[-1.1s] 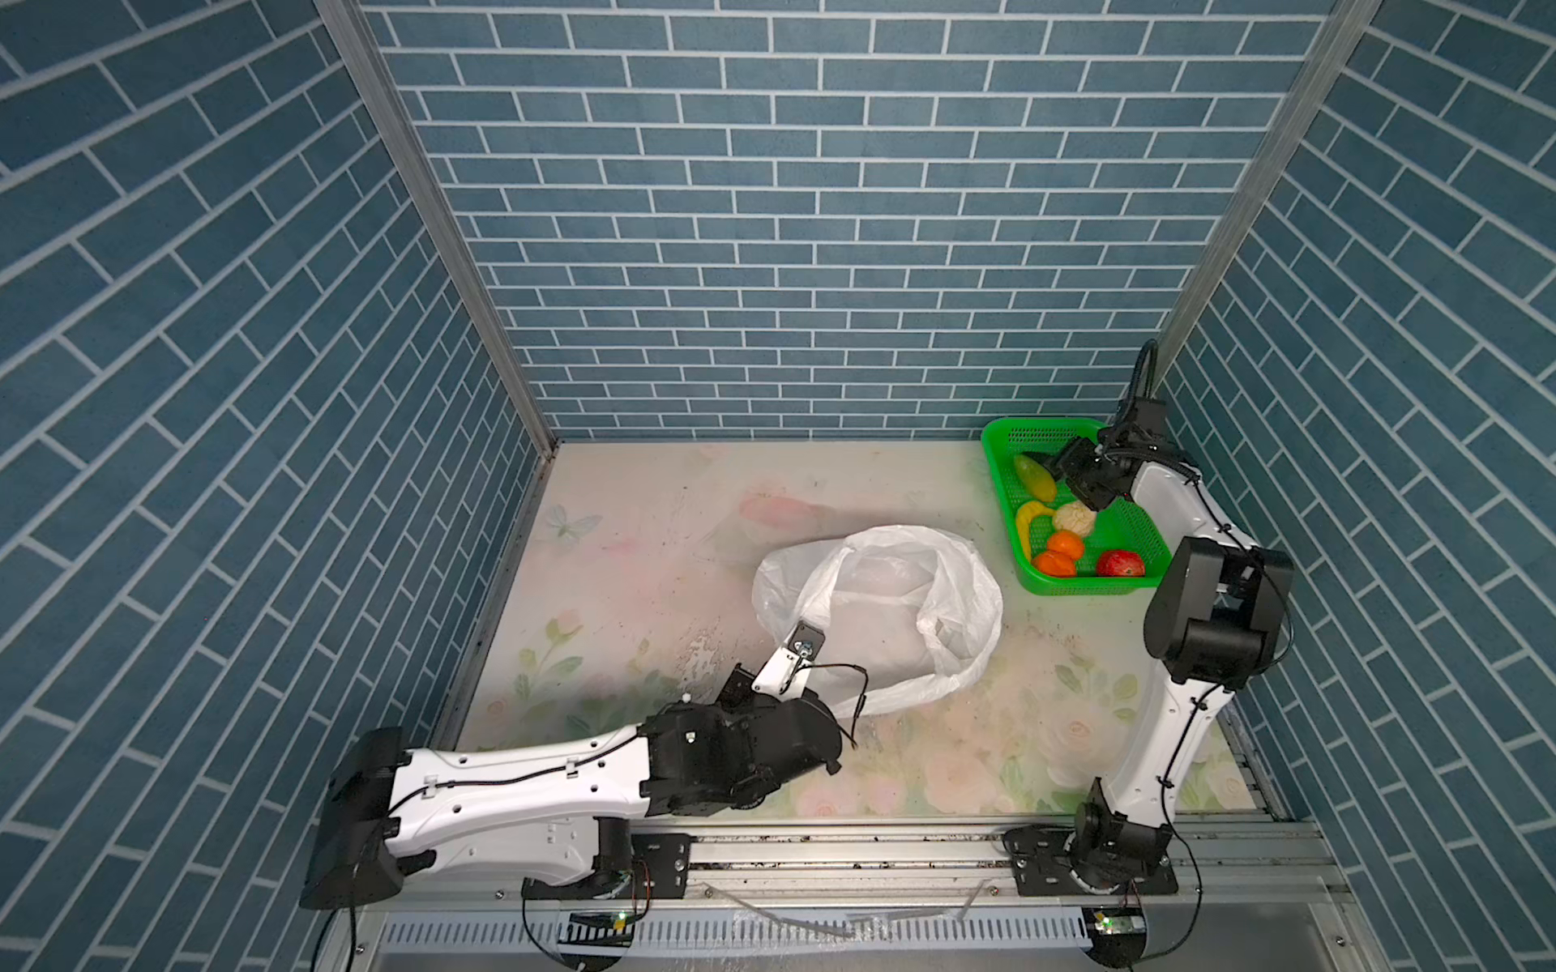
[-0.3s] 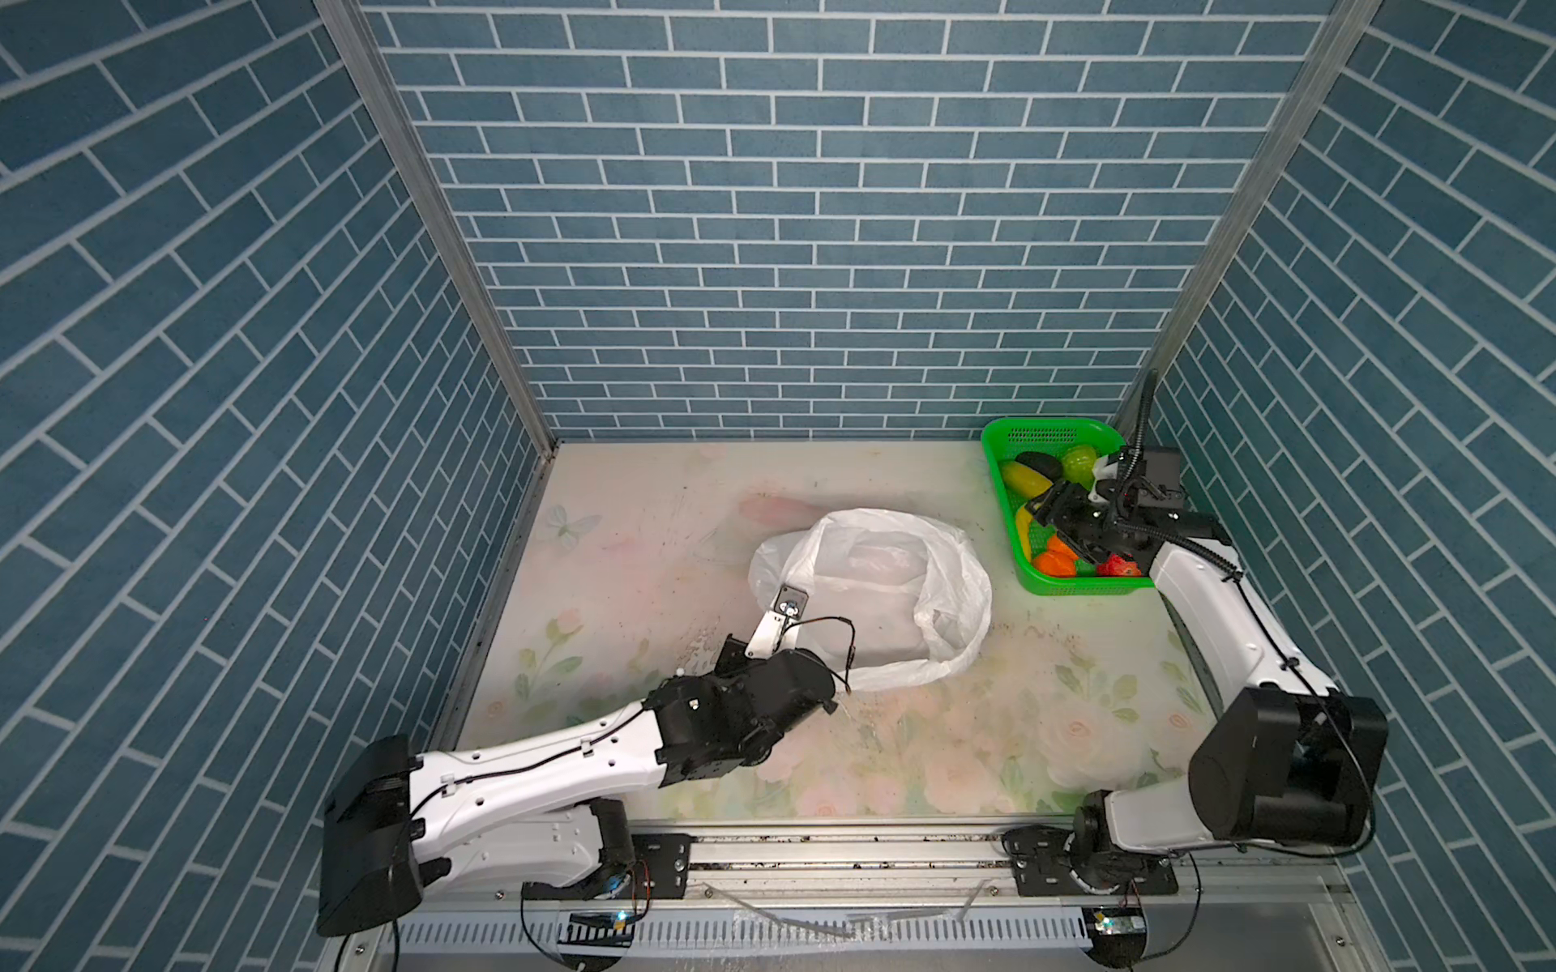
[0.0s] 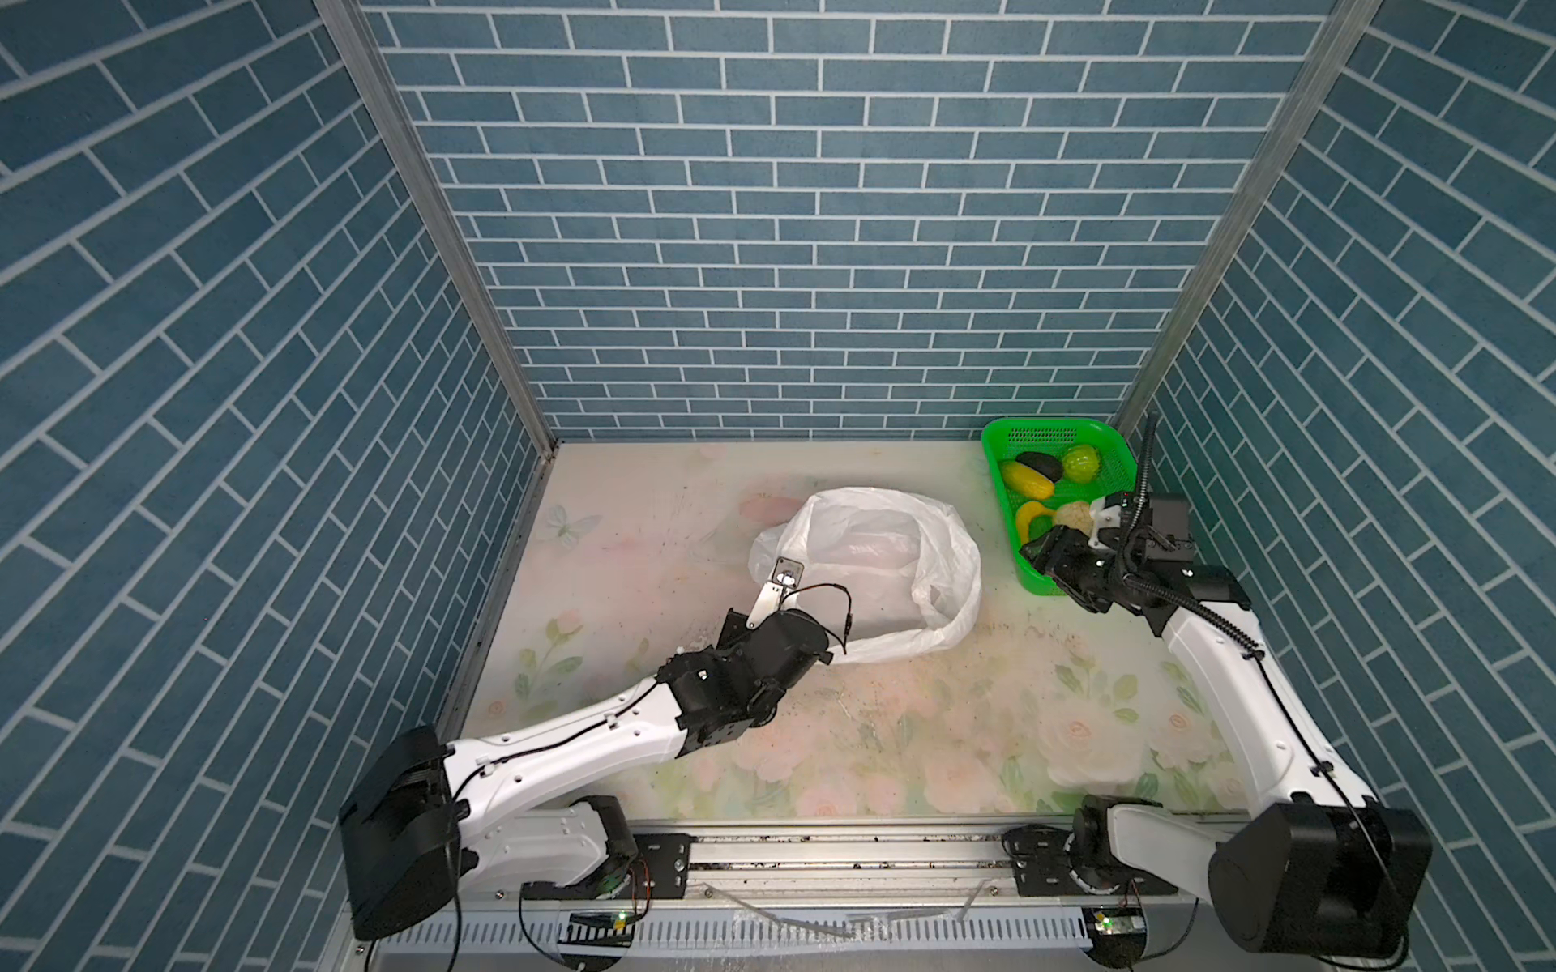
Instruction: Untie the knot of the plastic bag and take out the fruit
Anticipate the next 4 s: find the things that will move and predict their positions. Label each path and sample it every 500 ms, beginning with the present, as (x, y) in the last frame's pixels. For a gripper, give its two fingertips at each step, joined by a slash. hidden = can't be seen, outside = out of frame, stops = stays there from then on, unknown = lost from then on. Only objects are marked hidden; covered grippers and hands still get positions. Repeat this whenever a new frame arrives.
white plastic bag: (870, 571) (868, 535) (885, 518) stops
robot's left gripper: (770, 603)/(771, 604) (777, 577)/(778, 577) (784, 562)/(823, 574) (769, 551)/(829, 574) (655, 592)/(723, 600) (601, 599)/(668, 601) (604, 580)/(668, 581) stops
robot's right gripper: (1021, 550)/(1051, 574) (1019, 596)/(1051, 621) (1018, 600)/(1050, 625) (1014, 604)/(1048, 629) (1011, 583)/(1066, 597) (1026, 580)/(1082, 588) (1028, 578)/(1085, 583) stops

